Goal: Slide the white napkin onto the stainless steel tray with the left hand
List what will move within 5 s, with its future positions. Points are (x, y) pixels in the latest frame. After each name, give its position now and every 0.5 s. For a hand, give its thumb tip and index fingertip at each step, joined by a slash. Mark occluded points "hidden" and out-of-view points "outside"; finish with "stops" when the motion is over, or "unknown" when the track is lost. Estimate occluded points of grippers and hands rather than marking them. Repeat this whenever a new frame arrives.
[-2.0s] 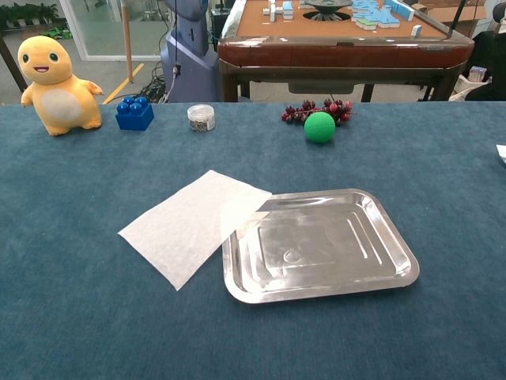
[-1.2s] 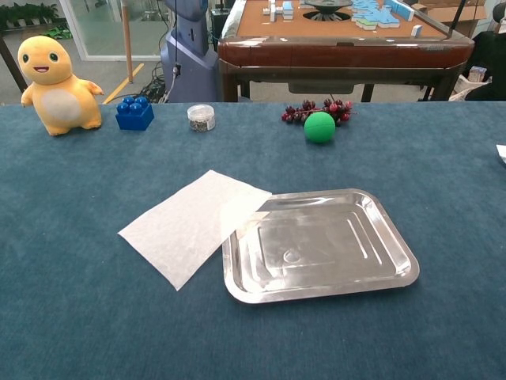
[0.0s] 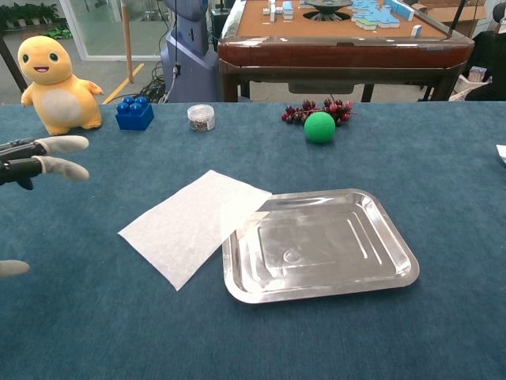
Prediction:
white five-fingered robot hand: (28, 267)/(87, 176) (72, 278)/(123, 209) (99, 280)/(142, 225) (123, 282)/(162, 230) (141, 260)/(166, 231) (144, 259)/(167, 235) (143, 259)/(170, 233) (142, 264)/(175, 229) (139, 267)/(174, 231) (141, 269)/(174, 235) (145, 266)/(170, 241)

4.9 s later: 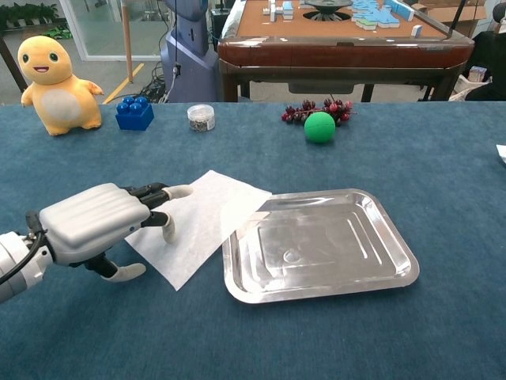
white five-fingered robot hand: (144, 268)/(170, 241) (148, 262)/(170, 238) (142, 264)/(166, 237) (136, 270)/(166, 233) (140, 271)/(175, 229) (145, 269)/(180, 224) (148, 267)/(180, 223) (151, 261)/(177, 225) (154, 251)/(173, 228) (154, 243)/(167, 233) (150, 239)/(157, 236)

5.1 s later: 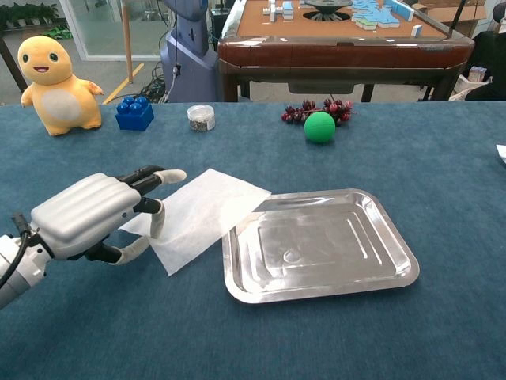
white napkin: (194, 216) (182, 211) (202, 222) (208, 230) (226, 235) (241, 234) (245, 246) (250, 253) (262, 254) (274, 254) (288, 253)
white five-fingered robot hand: (149, 239)/(155, 237) (129, 219)/(135, 218) (142, 216)/(149, 214) (147, 222)/(153, 222) (165, 229)/(171, 228) (181, 231)/(187, 229) (182, 237)/(189, 236) (186, 242)/(192, 242) (199, 246)/(205, 245) (212, 248)/(217, 248) (227, 249)/(233, 248)

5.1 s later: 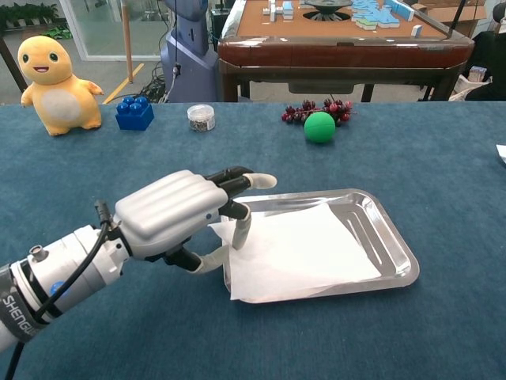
white napkin: (292, 253) (300, 249) (312, 246) (325, 245) (321, 247) (329, 245) (321, 241) (315, 241) (314, 243) stops
white five-fingered robot hand: (231, 249)/(236, 248) (240, 245)/(246, 243) (251, 244)/(258, 242) (257, 241)/(274, 232) (254, 247)/(301, 182) (261, 248)/(308, 178) (252, 238)/(300, 163) (244, 233)/(298, 158) (237, 234)/(299, 158) (209, 229)/(266, 146) (120, 203)/(161, 111)

